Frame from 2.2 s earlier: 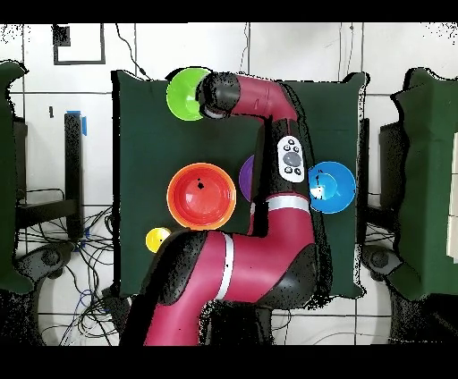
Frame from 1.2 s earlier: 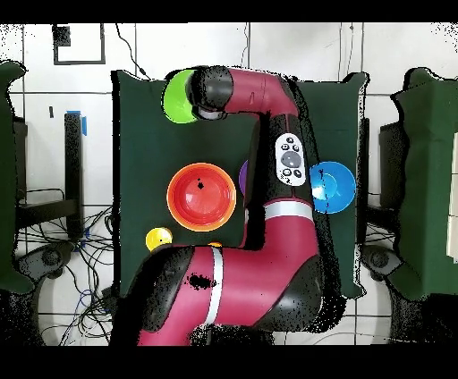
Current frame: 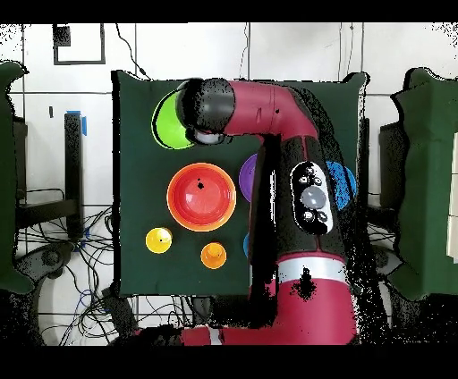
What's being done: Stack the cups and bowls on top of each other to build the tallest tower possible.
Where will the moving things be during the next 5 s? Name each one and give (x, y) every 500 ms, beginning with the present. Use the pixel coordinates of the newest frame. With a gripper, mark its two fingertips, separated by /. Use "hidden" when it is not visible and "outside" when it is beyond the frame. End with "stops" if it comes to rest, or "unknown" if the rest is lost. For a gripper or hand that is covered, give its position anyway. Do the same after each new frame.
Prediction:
green bowl: (182, 119) (191, 119) (207, 139) (209, 160) (202, 170) (198, 176) (198, 181) (197, 185) (194, 189) (191, 197) (189, 202)
gripper: (213, 119)/(213, 119) (227, 123)/(227, 123) (241, 151)/(241, 151) (237, 168)/(237, 168) (225, 175)/(225, 175) (225, 179)/(225, 179) (222, 183)/(222, 183) (221, 184)/(221, 184) (217, 189)/(217, 189) (213, 198)/(213, 198) (212, 201)/(212, 201)

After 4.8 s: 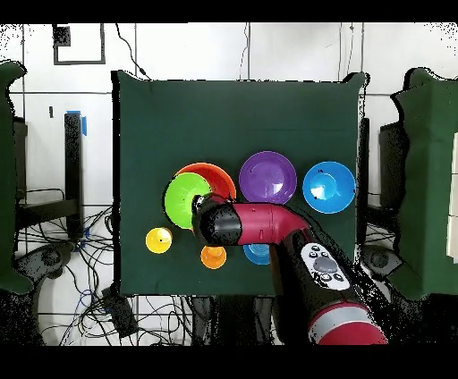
green bowl: (189, 201) (189, 204) (193, 208) (197, 205) (198, 206) (199, 206) (203, 207) stops
gripper: (213, 199)/(213, 199) (212, 201)/(212, 201) (216, 207)/(216, 207) (218, 213)/(218, 213) (220, 209)/(220, 209) (221, 208)/(221, 208) (213, 208)/(226, 209) (213, 208)/(226, 209) (213, 208)/(226, 209) (213, 212)/(227, 213) (219, 213)/(233, 214)

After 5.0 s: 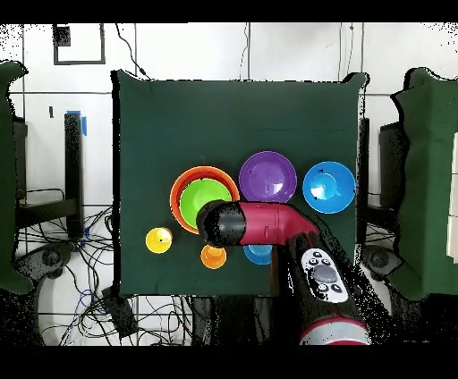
green bowl: (205, 205) (205, 205) (205, 205) (205, 205) (205, 205) (205, 205) (209, 203) (211, 195) (213, 185) (213, 190) (213, 189)
red bowl: (205, 200) (205, 200) (205, 200) (205, 200) (205, 200) (205, 200) (205, 200) (206, 197) (209, 188) (210, 193) (211, 192)
orange bowl: (205, 200) (205, 200) (205, 200) (205, 200) (205, 200) (205, 200) (205, 200) (206, 198) (208, 188) (210, 194) (211, 193)
gripper: (219, 213)/(233, 214) (225, 196)/(239, 198) (226, 186)/(240, 187) (224, 184)/(238, 186) (223, 186)/(236, 188) (223, 186)/(236, 188) (223, 185)/(237, 187) (225, 178)/(238, 180) (227, 171)/(240, 173) (227, 172)/(240, 173) (229, 169)/(242, 170)

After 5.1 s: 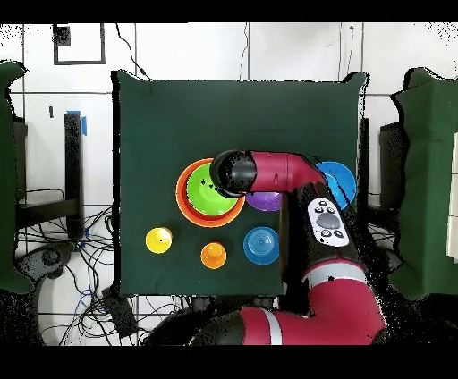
gripper: (229, 169)/(243, 170) (228, 165)/(243, 167) (231, 160)/(246, 163) (246, 161)/(260, 164) (259, 160)/(273, 163) (251, 162)/(265, 165) (245, 166)/(258, 168) (240, 165)/(253, 167) (239, 164)/(252, 166) (244, 163)/(258, 165) (257, 166)/(271, 169)

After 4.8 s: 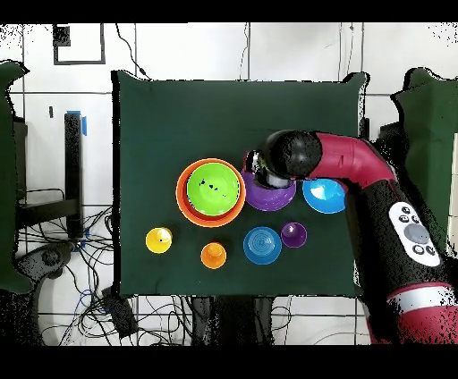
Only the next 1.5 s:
gripper: (253, 165)/(268, 168) (260, 157)/(275, 160) (261, 151)/(275, 153) (259, 157)/(272, 159)

